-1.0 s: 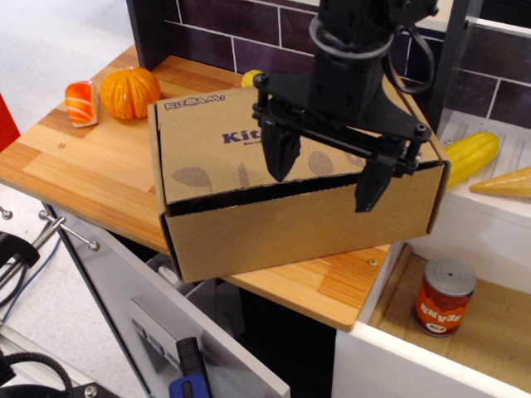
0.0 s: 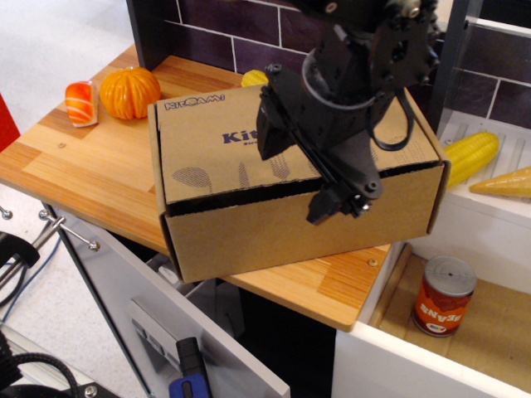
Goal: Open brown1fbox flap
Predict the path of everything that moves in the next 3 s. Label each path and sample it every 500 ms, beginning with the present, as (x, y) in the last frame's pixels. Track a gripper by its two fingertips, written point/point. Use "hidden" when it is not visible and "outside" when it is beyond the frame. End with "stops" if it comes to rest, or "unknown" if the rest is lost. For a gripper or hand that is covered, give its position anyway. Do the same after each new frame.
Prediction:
brown cardboard box with flap: (295, 176) (295, 176) (295, 176) (295, 176) (295, 176) (295, 168) (293, 161)
black robot gripper: (264, 159)/(311, 223) (255, 146)/(294, 215) (254, 138)/(287, 209) (250, 129)/(280, 201) (249, 125)/(277, 197) (254, 73)/(272, 154) (257, 0)/(256, 90)

